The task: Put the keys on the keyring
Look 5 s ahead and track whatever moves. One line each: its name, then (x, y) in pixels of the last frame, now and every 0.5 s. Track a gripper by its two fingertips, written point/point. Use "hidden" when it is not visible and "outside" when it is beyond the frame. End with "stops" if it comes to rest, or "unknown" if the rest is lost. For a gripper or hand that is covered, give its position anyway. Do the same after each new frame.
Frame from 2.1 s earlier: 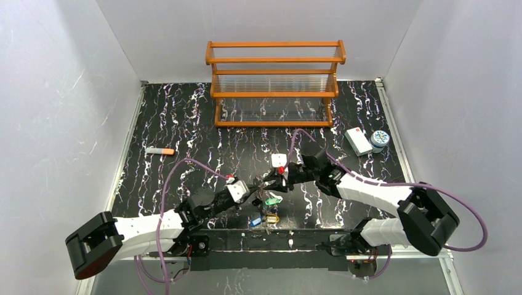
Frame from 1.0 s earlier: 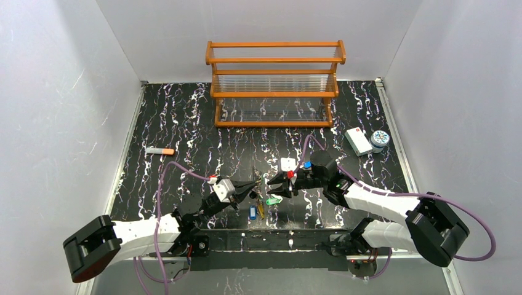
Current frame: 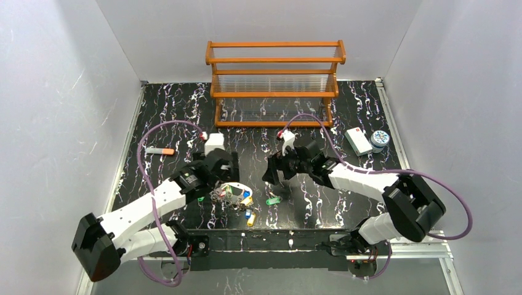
keyring with colored tagged keys: (236, 198) (239, 198) (243, 198) (245, 198) (246, 197) (247, 197) (248, 198) (248, 197) (250, 198) (256, 198) (261, 194)
robot's left gripper: (209, 170)/(235, 169) (202, 201)/(220, 189) (230, 181)/(238, 174) (223, 180)/(238, 172) (225, 189)/(234, 184) (236, 185)/(241, 181) (233, 184)/(241, 179) (236, 189)/(239, 187) (240, 190)/(240, 189) (247, 189)/(248, 189) (249, 178)/(250, 179)
robot's right gripper: (263, 177)/(277, 169) (247, 183)/(257, 178) (244, 195)/(248, 194) (249, 189)/(257, 184) (243, 182)/(247, 179) (253, 185)/(254, 184) (253, 185)/(255, 183) (251, 183)/(253, 182) (251, 183)/(253, 181) (252, 182)/(254, 180) (256, 164)/(259, 161)

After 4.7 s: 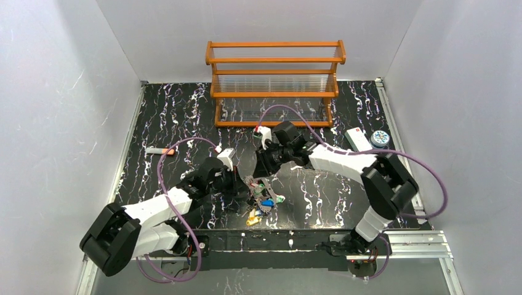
keyring with colored tagged keys: (259, 198) (262, 192) (263, 191) (263, 190) (262, 190) (256, 187) stops
robot's left gripper: (248, 187)/(248, 187) (250, 173)/(251, 174) (252, 173)/(252, 174) (253, 173)/(253, 173) (253, 173)/(254, 173) (250, 170)/(254, 175) (242, 160)/(249, 172) (247, 167)/(251, 176) (250, 167)/(254, 177) (254, 176)/(256, 182) (249, 164)/(254, 173)
robot's right gripper: (253, 176)/(256, 174) (258, 165)/(261, 161) (259, 175)/(260, 168) (258, 175)/(258, 164) (255, 167)/(255, 163) (254, 164)/(254, 164) (255, 167)/(255, 167) (254, 164)/(254, 164) stops

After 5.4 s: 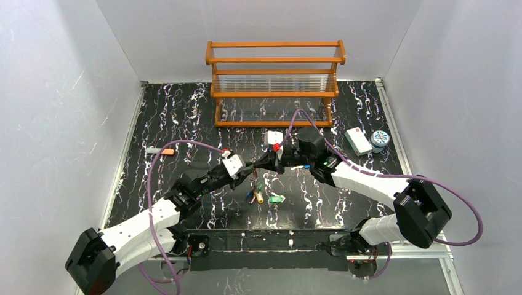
keyring with colored tagged keys: (256, 184) (254, 184) (252, 184) (251, 184) (251, 182) (252, 181) (245, 186) (235, 192) (236, 193) stops
robot's left gripper: (253, 164)/(255, 169) (254, 166)/(255, 168) (253, 170)/(253, 171) (248, 168)/(249, 169) (250, 159)/(252, 159) (252, 156)/(253, 157) (238, 167)/(240, 168) (228, 173)/(229, 174) (245, 170)/(246, 171) (242, 181)/(243, 181) (244, 181)/(245, 182)
robot's right gripper: (253, 165)/(253, 165) (254, 168)/(254, 168) (266, 166)/(269, 152) (269, 168)/(277, 158) (279, 178)/(287, 177) (288, 170)/(297, 169) (298, 158)/(307, 158) (298, 158)/(306, 159) (299, 162)/(307, 162) stops

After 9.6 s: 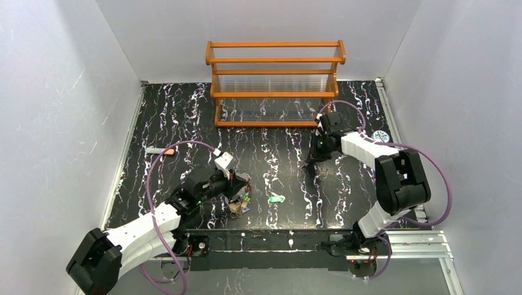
keyring with colored tagged keys: (239, 196) (245, 191) (246, 190) (247, 190) (248, 190) (250, 190) (253, 191) stops
key with blue head: (308, 165) (270, 168) (268, 175) (265, 186) (258, 184) (255, 183) stops
robot's right gripper: (307, 161)/(307, 161) (276, 162)/(276, 162) (269, 175)/(269, 175) (265, 184)/(265, 184) (258, 179)/(258, 179) (256, 178)/(256, 178) (258, 176)/(258, 176) (260, 180)/(260, 180) (257, 182)/(257, 182) (255, 176)/(255, 176) (257, 174)/(257, 174)

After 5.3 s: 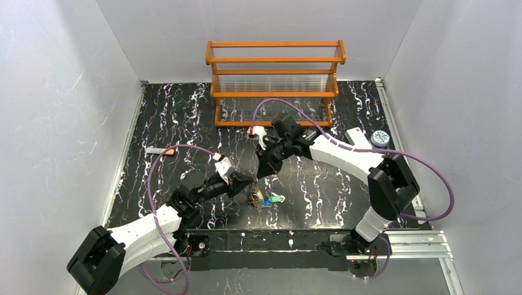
keyring with colored tagged keys: (255, 192) (255, 192) (255, 192) (257, 192) (259, 192) (260, 194) (261, 195) (262, 196) (263, 191) (264, 187) (266, 193)
key with blue head: (257, 181) (258, 182) (256, 183) (259, 187) (262, 191) (265, 197) (266, 200) (267, 200) (268, 199) (269, 197) (261, 196)
robot's left gripper: (253, 179)/(254, 180) (253, 180)/(254, 181) (253, 180)/(254, 181) (254, 181)/(255, 182) (256, 184)/(257, 185) (257, 186)/(258, 187) (258, 187)/(258, 188) (258, 187)/(258, 189) (253, 177)/(257, 187) (257, 174)/(260, 183) (263, 176)/(266, 185)
robot's right gripper: (257, 176)/(257, 176) (259, 180)/(259, 180) (262, 177)/(266, 164) (263, 185)/(263, 170) (261, 183)/(260, 177) (260, 186)/(259, 180) (258, 184)/(258, 184) (259, 185)/(259, 185) (260, 177)/(260, 177) (266, 169)/(266, 169) (283, 187)/(283, 187)

